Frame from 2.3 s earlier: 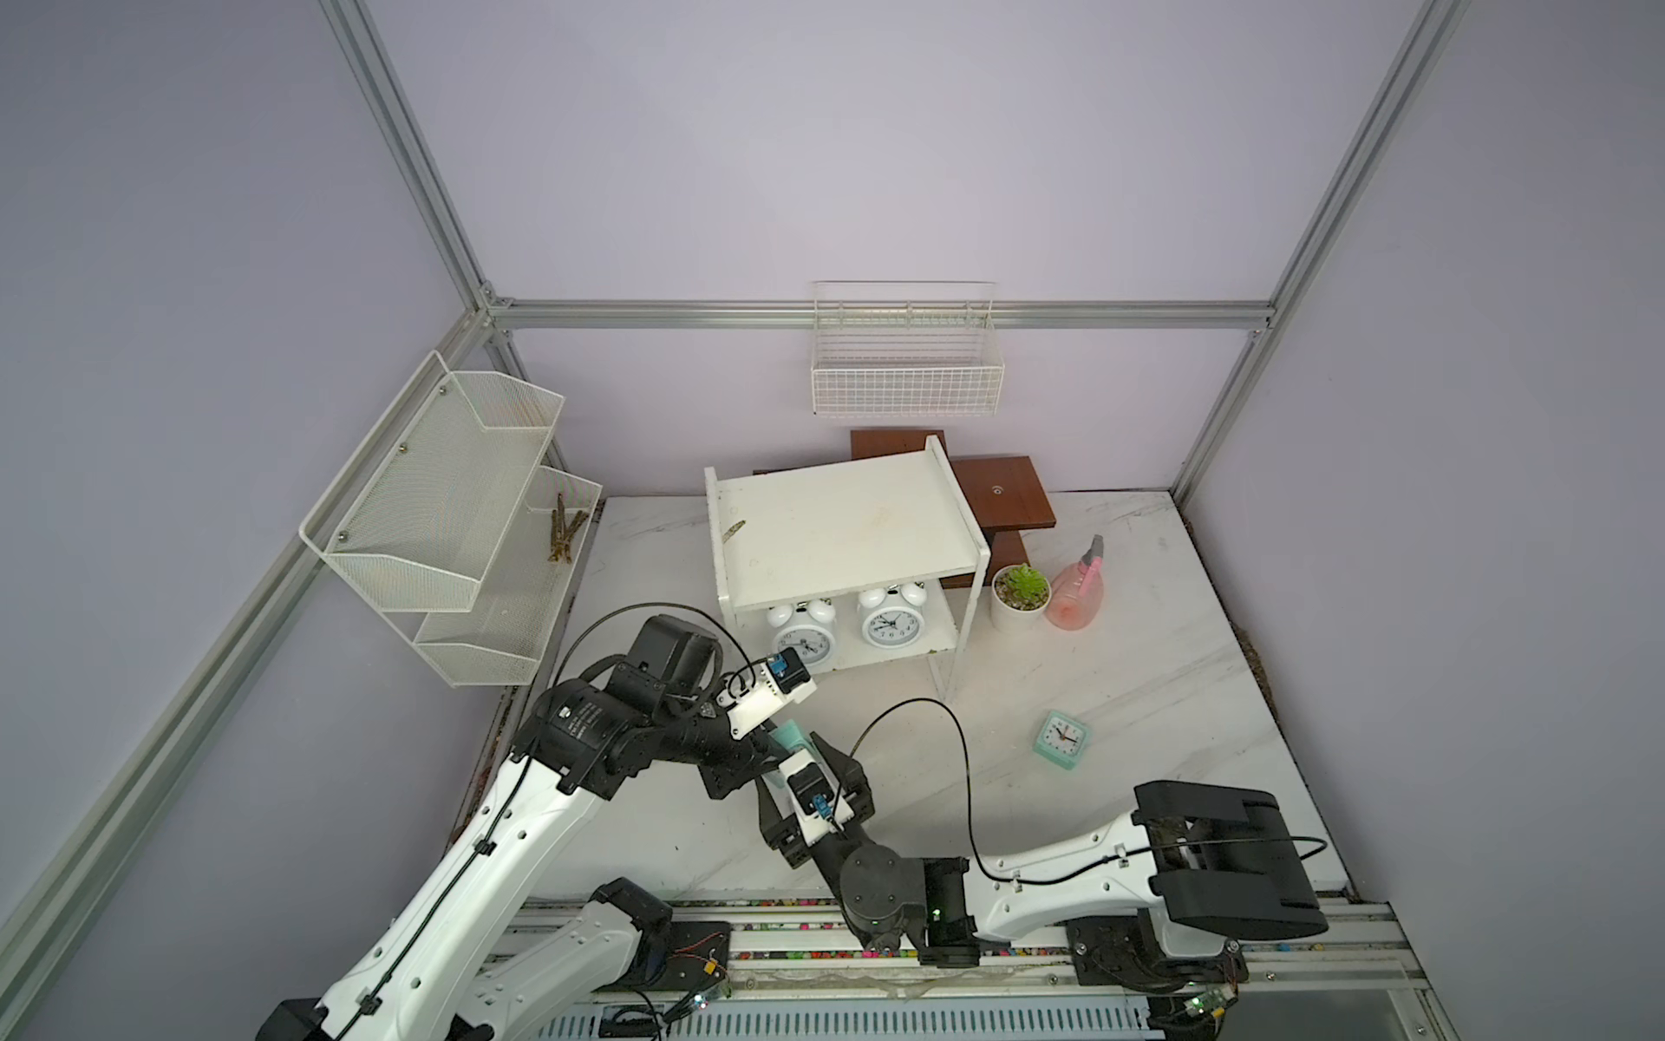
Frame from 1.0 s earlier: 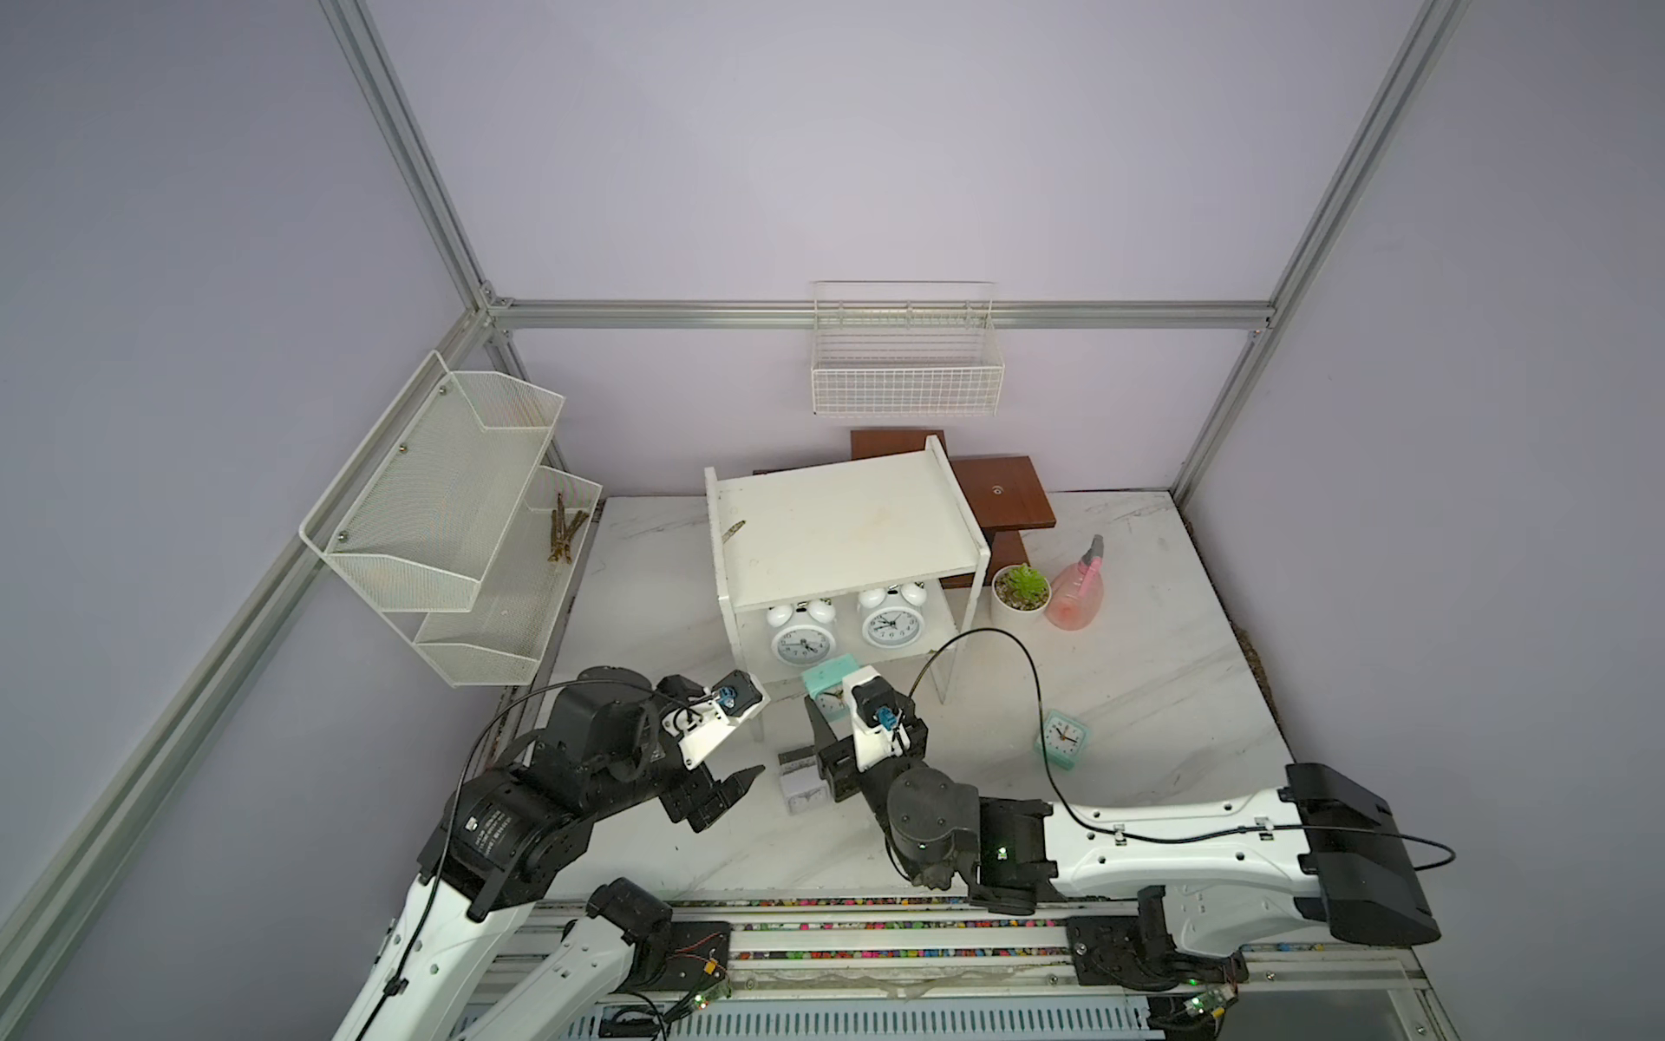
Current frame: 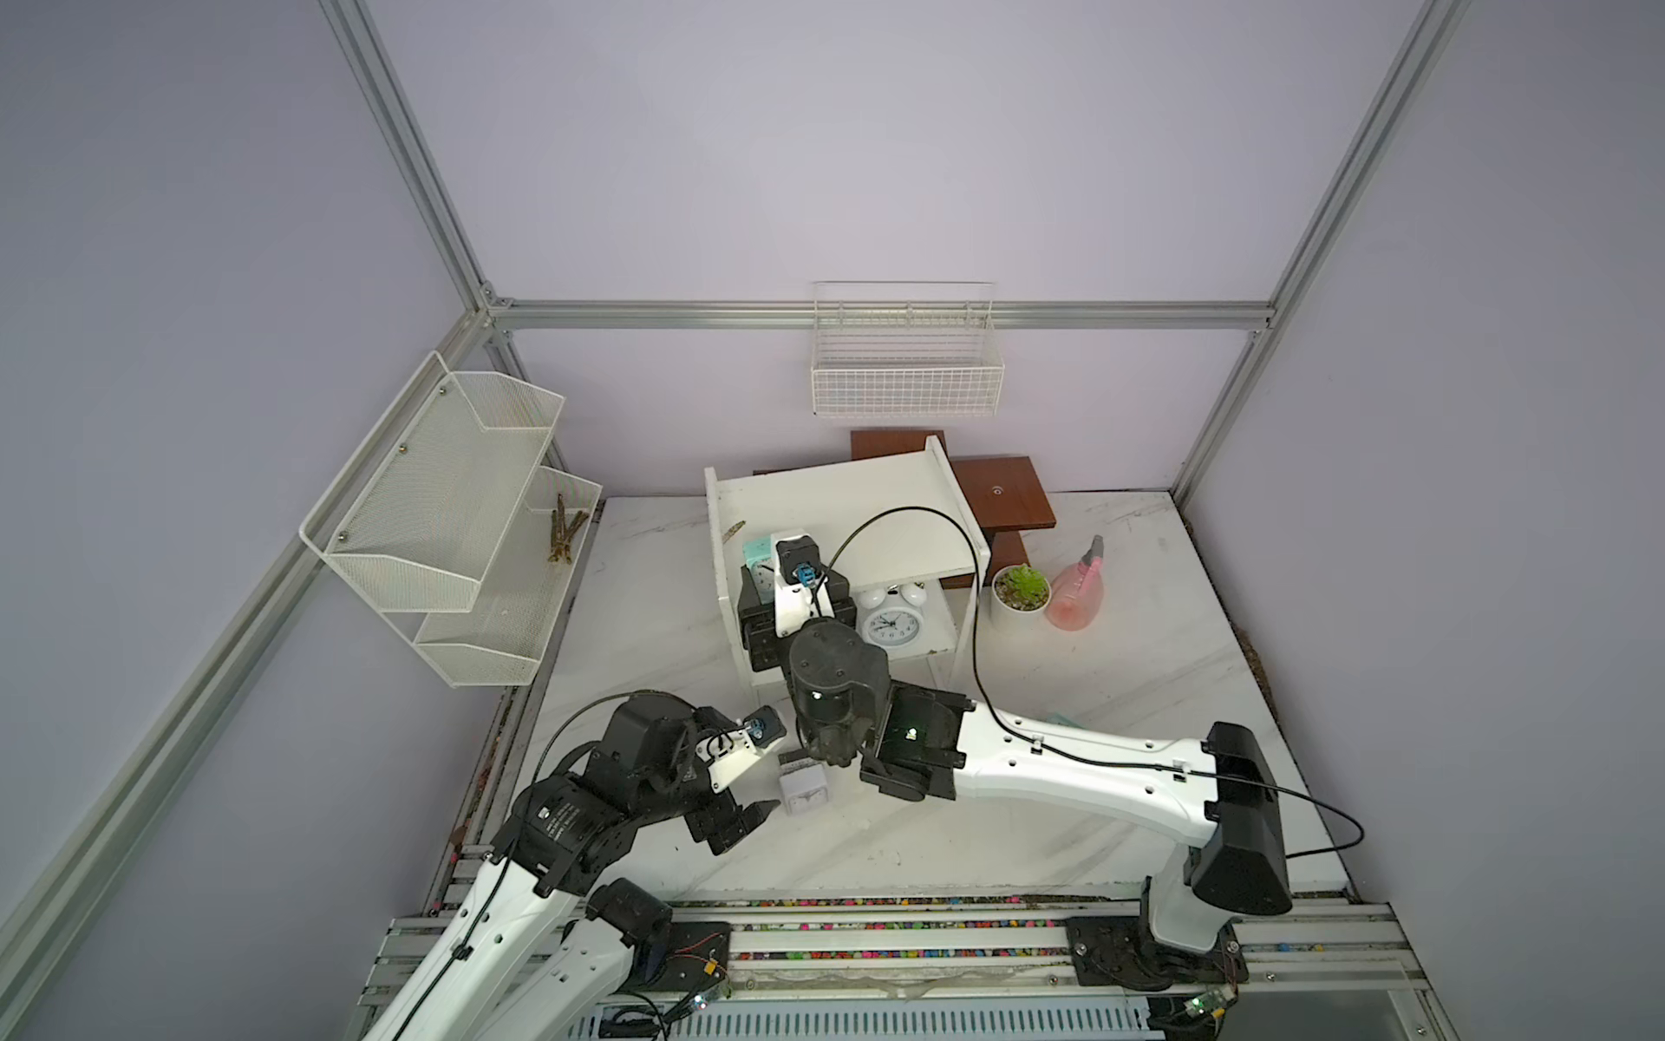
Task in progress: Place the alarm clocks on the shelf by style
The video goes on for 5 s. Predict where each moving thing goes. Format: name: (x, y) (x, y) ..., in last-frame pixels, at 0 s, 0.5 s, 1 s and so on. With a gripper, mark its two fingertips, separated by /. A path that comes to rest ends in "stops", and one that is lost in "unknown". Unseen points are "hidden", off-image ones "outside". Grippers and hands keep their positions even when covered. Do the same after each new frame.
robot's left gripper: (744, 733)/(777, 802) (744, 737)/(778, 809) (744, 739)/(778, 812) (751, 742)/(781, 813) (759, 730)/(788, 794) (772, 750)/(792, 802) (785, 759)/(798, 798) (783, 760)/(798, 802) (784, 774)/(794, 804) (788, 780)/(794, 802) (797, 761)/(806, 783)
robot's right gripper: (744, 572)/(800, 558) (752, 552)/(808, 540) (745, 545)/(800, 535) (724, 551)/(810, 533) (785, 570)/(869, 547) (875, 641)/(939, 616) (913, 649)/(972, 632) (920, 651)/(979, 636) (920, 652)/(978, 638) (907, 660)/(966, 645) (885, 716)/(939, 690)

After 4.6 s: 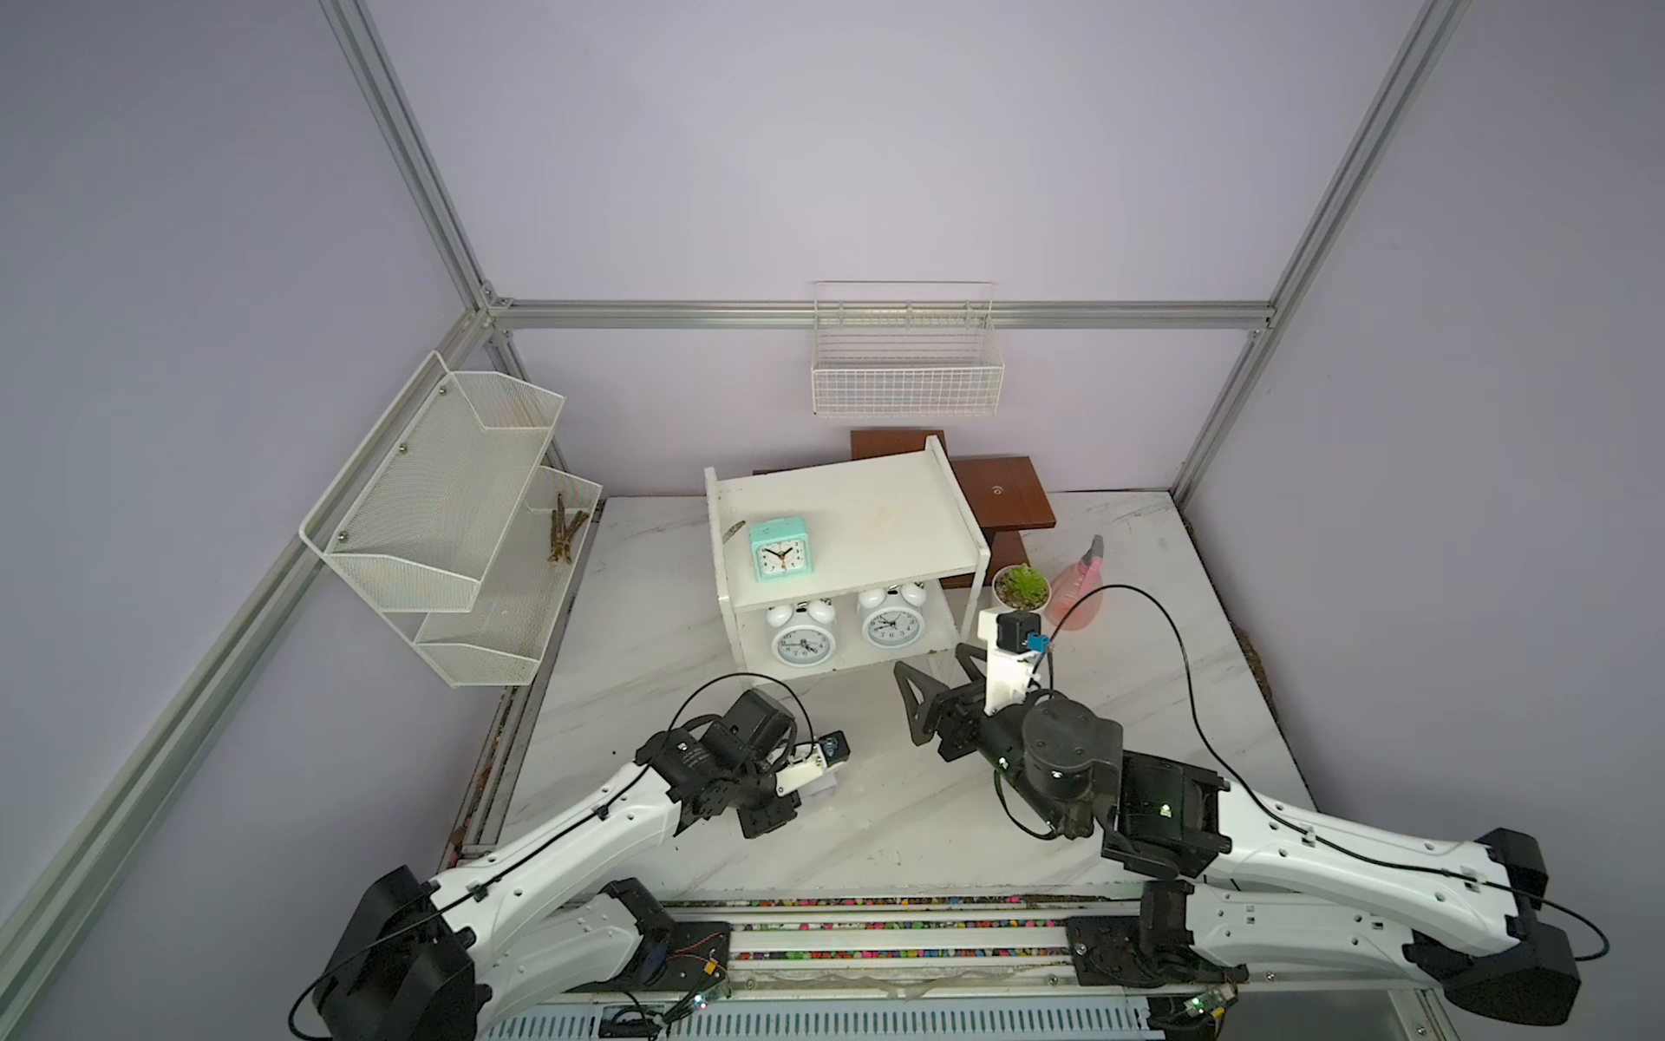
lilac square alarm clock: (814, 781) (825, 755) (838, 742) (842, 743) (845, 744) (847, 750) (842, 806) (810, 878) (804, 895) (804, 895) (808, 881)
robot's left gripper: (789, 780)/(796, 802) (801, 758)/(809, 780) (814, 744)/(822, 766) (820, 747)/(830, 767) (820, 747)/(830, 766) (818, 746)/(827, 765) (814, 736)/(833, 776) (803, 739)/(827, 793) (783, 720)/(808, 778) stops
robot's right gripper: (896, 668)/(955, 650) (882, 729)/(934, 701) (858, 804)/(905, 756) (834, 804)/(894, 760) (815, 783)/(877, 751) (821, 774)/(871, 750) (822, 774)/(860, 754) (838, 775)/(875, 754) (805, 891)/(846, 827) (788, 919)/(821, 850) (801, 902)/(824, 854)

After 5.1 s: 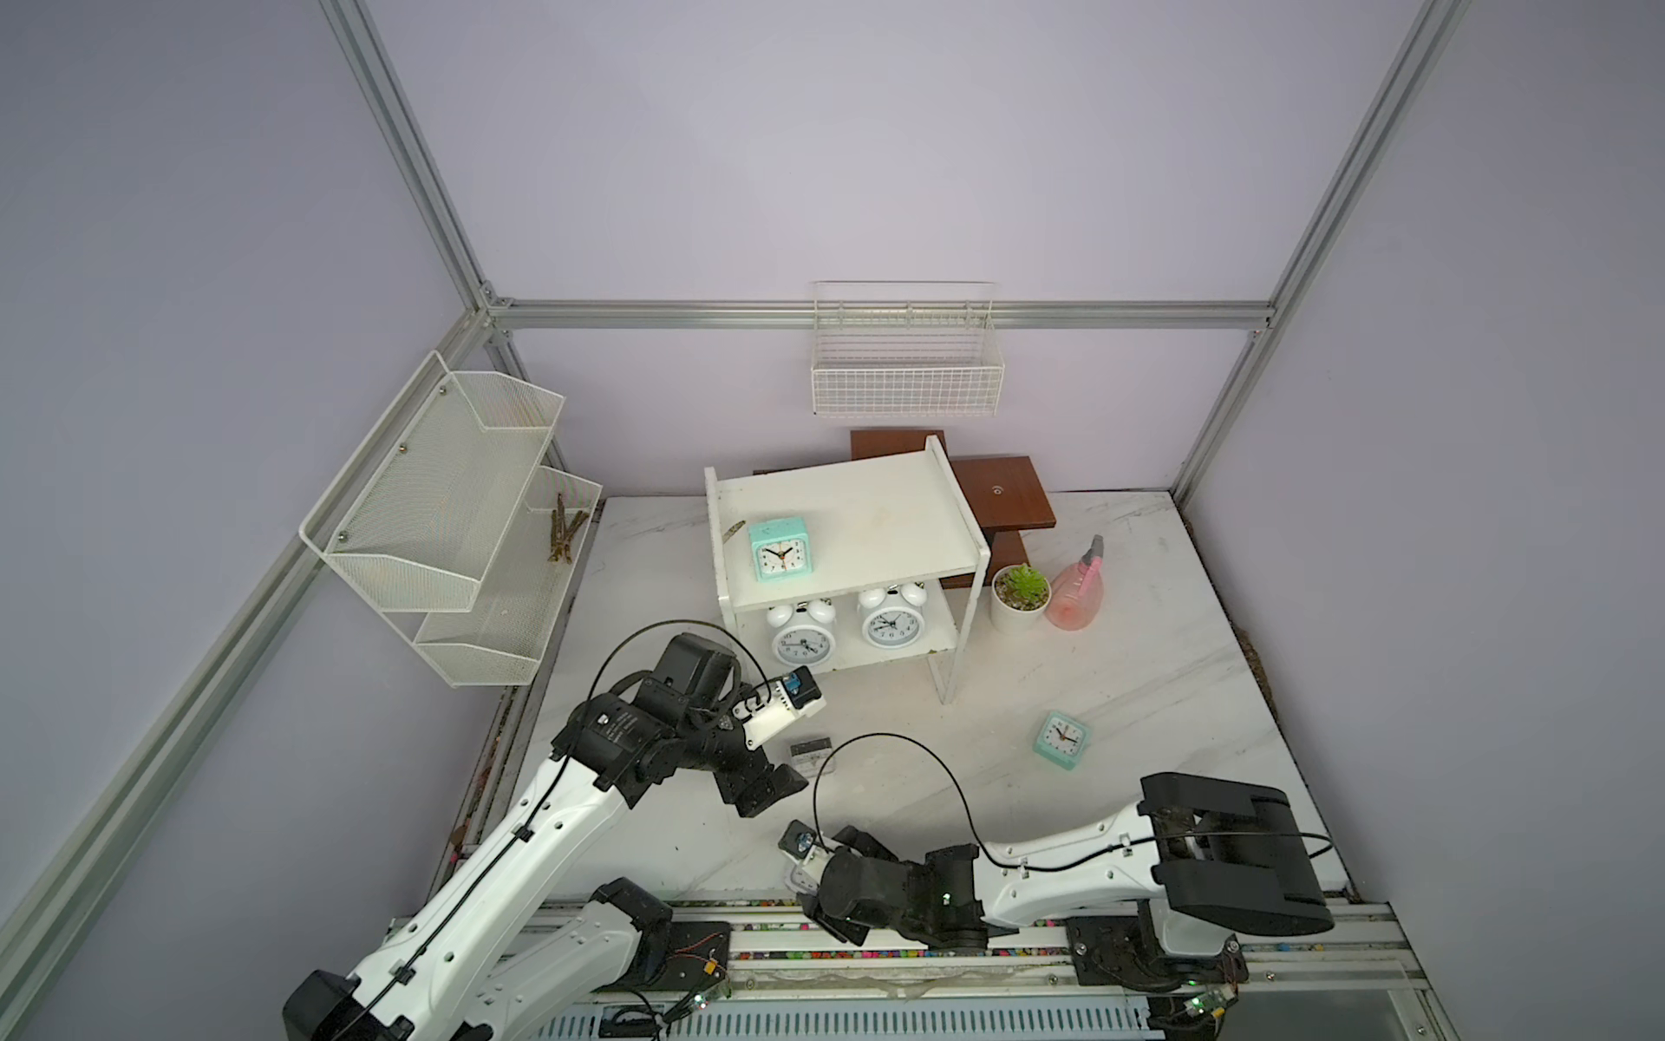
lilac square alarm clock: (809, 880) (850, 840) (860, 814) (866, 799) (863, 796) (858, 793) (857, 781) (849, 728) (848, 692) stops
robot's left gripper: (778, 725)/(805, 783) (794, 732)/(819, 795) (818, 745)/(838, 802) (831, 754)/(846, 800) (837, 770)/(845, 797) (841, 775)/(846, 792) (836, 766)/(841, 785) (821, 721)/(829, 745) (828, 680)/(838, 703) stops
robot's right gripper: (802, 898)/(826, 850) (838, 859)/(862, 810) (844, 826)/(871, 777) (837, 823)/(863, 774) (835, 822)/(861, 773) (833, 813)/(859, 767) (824, 829)/(866, 761) (877, 808)/(913, 761) (900, 744)/(899, 766) (899, 720)/(874, 750) (876, 698)/(850, 726)

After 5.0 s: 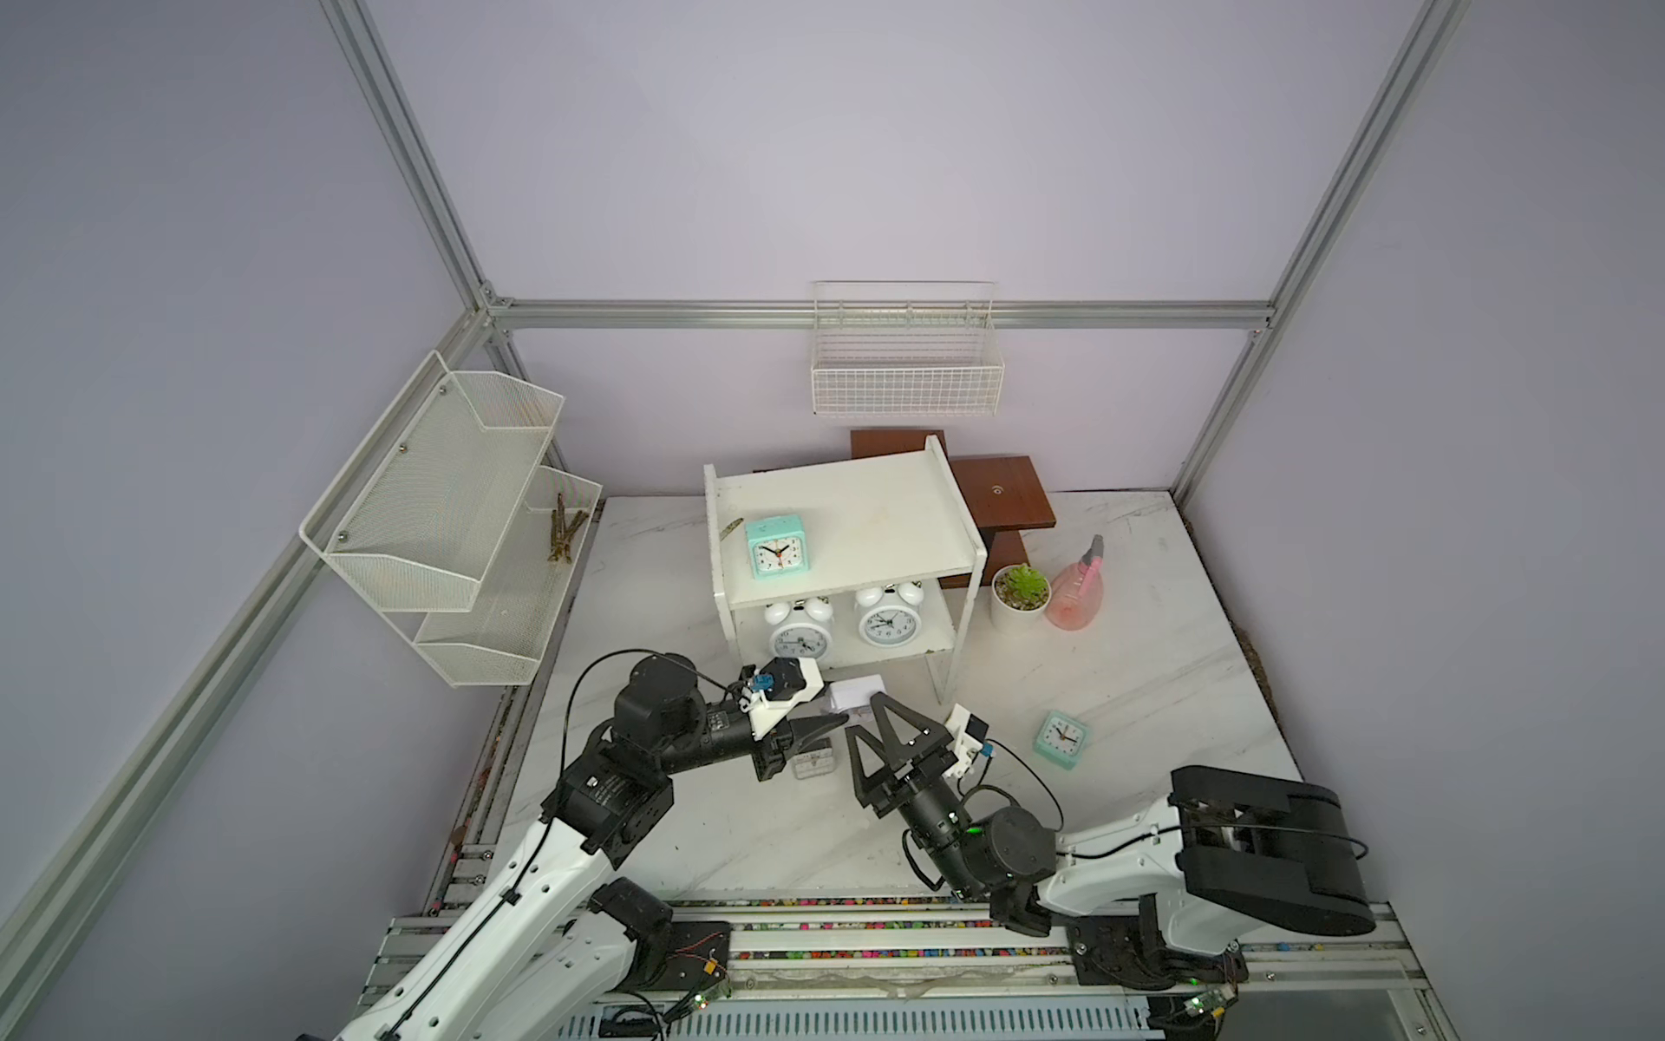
lilac square alarm clock: (856, 697) (856, 700) (856, 653) (856, 605) (851, 562) hidden hidden hidden hidden hidden hidden
robot's left gripper: (836, 689)/(845, 713) (835, 694)/(844, 718) (833, 688)/(849, 737) (819, 698)/(840, 762) (819, 711)/(840, 775) stops
robot's right gripper: (874, 698)/(848, 727) (860, 695)/(836, 719) (869, 699)/(853, 717) (905, 613)/(929, 627) (820, 571)/(880, 562) (829, 523)/(885, 514) (819, 522)/(872, 514) (819, 521)/(872, 514) (830, 497)/(882, 492) stops

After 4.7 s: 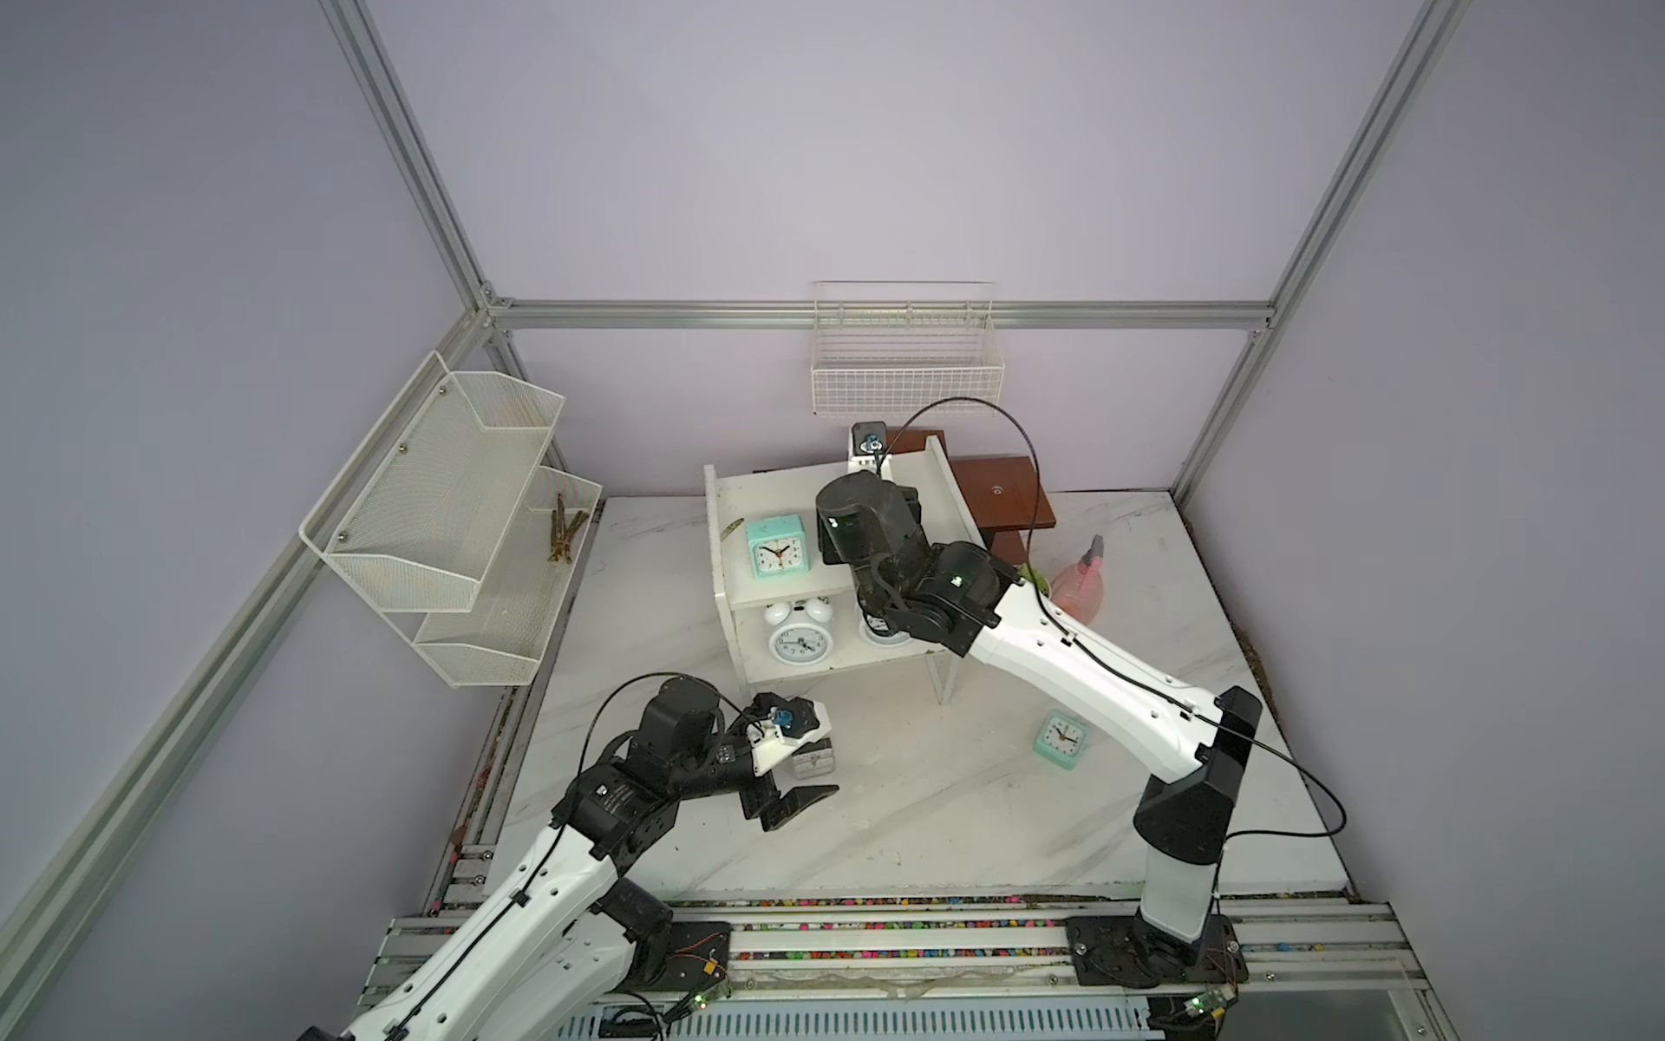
robot's right gripper: (831, 495)/(882, 490) (833, 503)/(905, 495) (823, 566)/(884, 551) (783, 588)/(830, 571) (778, 561)/(819, 549) (781, 551)/(815, 541) (762, 551)/(802, 539) (768, 544)/(801, 535) (796, 576)/(845, 560) (896, 640)/(939, 621) (922, 678)/(959, 660)

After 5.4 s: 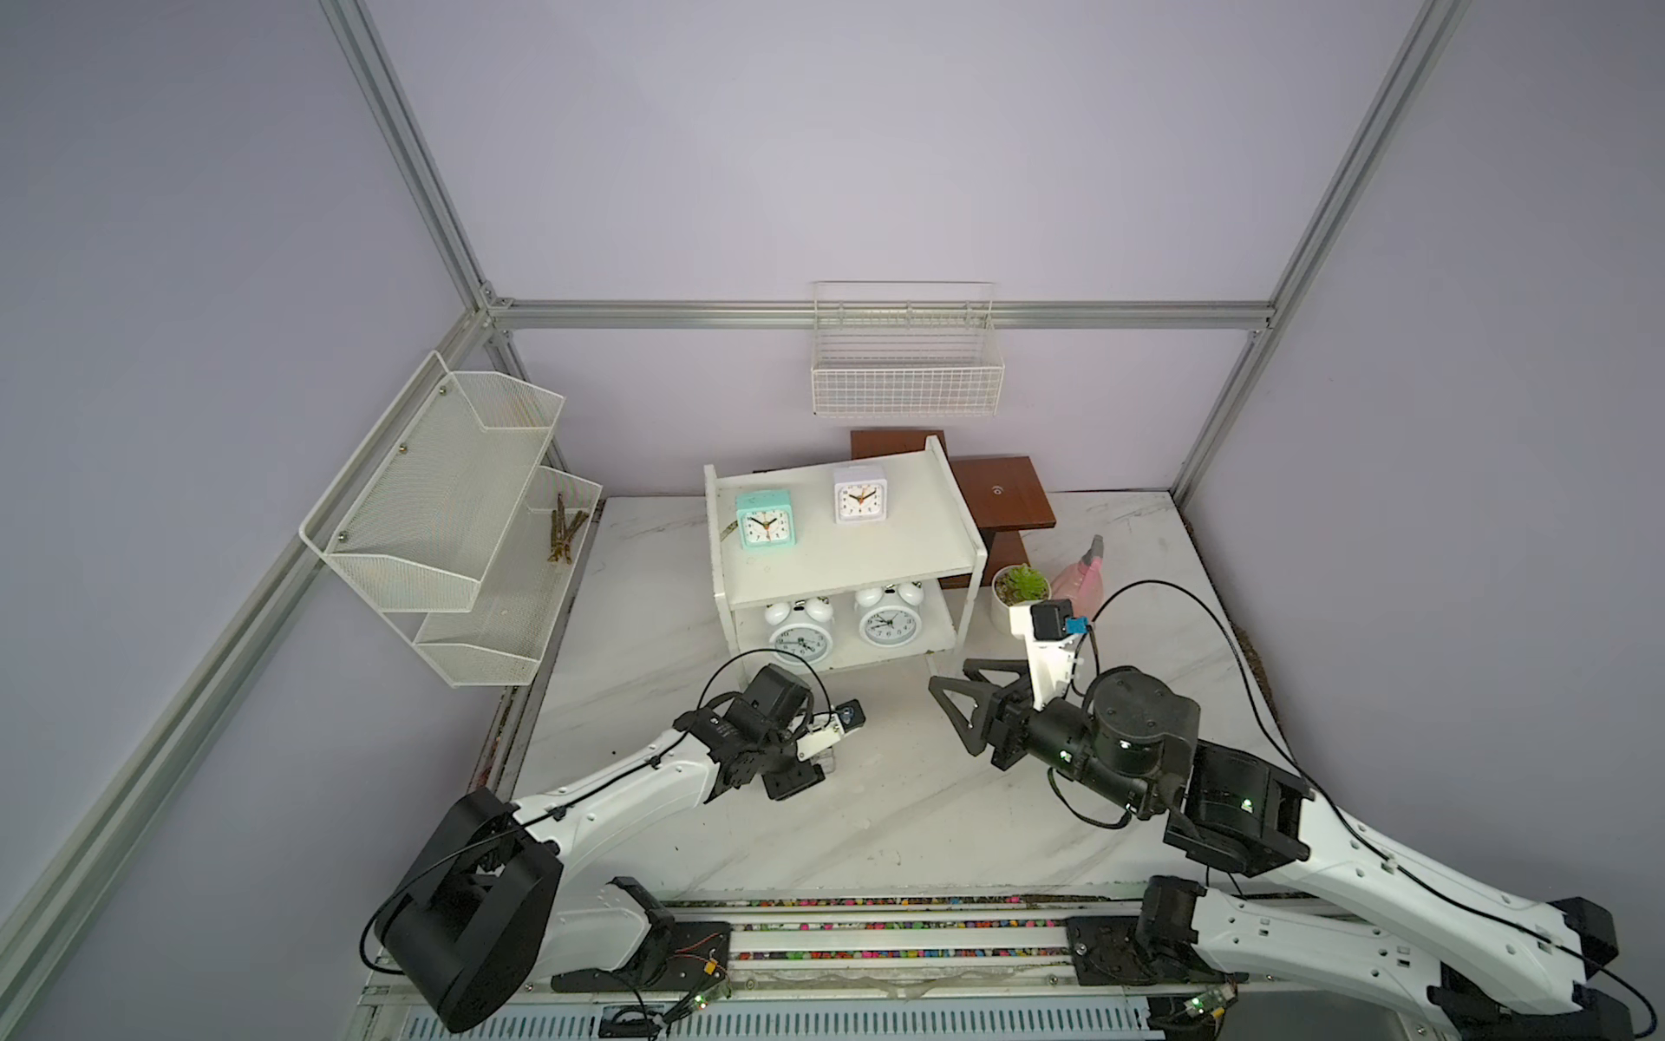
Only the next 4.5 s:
clear grey square alarm clock: (812, 757) (817, 752) (824, 751) (831, 750) (838, 750) (838, 750) (838, 749) (840, 746) (858, 731) (887, 658)
robot's left gripper: (803, 730)/(818, 771) (808, 741)/(814, 759) (818, 722)/(826, 741) (823, 725)/(833, 741) (829, 735)/(838, 750) (828, 736)/(837, 751) (830, 732)/(839, 747) (829, 732)/(838, 747) (802, 706)/(830, 749) (784, 720)/(812, 766)
robot's right gripper: (930, 683)/(963, 667) (924, 691)/(957, 675) (892, 742)/(923, 717) (852, 820)/(891, 769) (809, 794)/(867, 745) (807, 761)/(861, 726) (811, 754)/(860, 724) (812, 755)/(854, 726) (841, 745)/(884, 716) (849, 650)/(902, 628)

